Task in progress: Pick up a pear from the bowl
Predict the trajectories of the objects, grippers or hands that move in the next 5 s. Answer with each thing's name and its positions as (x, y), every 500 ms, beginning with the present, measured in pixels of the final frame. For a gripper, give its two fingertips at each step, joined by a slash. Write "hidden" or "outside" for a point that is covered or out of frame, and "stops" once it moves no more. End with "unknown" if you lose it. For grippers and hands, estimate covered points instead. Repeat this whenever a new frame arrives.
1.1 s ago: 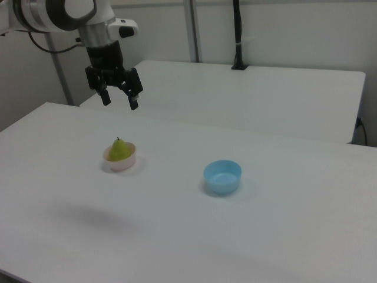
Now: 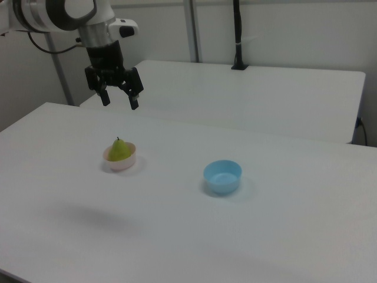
green pear: (120, 152) (120, 152) (120, 152) (120, 152) (120, 152) (120, 152) (120, 152) (120, 147) (120, 138) (120, 128) (131, 133)
gripper: (135, 108)/(109, 105) (138, 107)/(112, 104) (134, 113)/(110, 110) (126, 128)/(105, 124) (128, 142)/(107, 138) (130, 146)/(110, 143) (130, 152)/(111, 150) (129, 155)/(113, 153) (128, 153)/(112, 151) (124, 133)/(109, 132) (144, 129)/(128, 127)

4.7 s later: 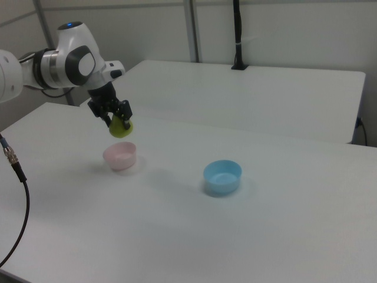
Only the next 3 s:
green pear: (120, 125) (137, 137) (154, 149) (171, 161) stops
gripper: (127, 128)/(112, 127) (156, 131)/(139, 129) (173, 149)/(157, 147) (179, 162)/(163, 160) (181, 151)/(159, 149) (160, 129)/(136, 128) (131, 110)/(106, 110)

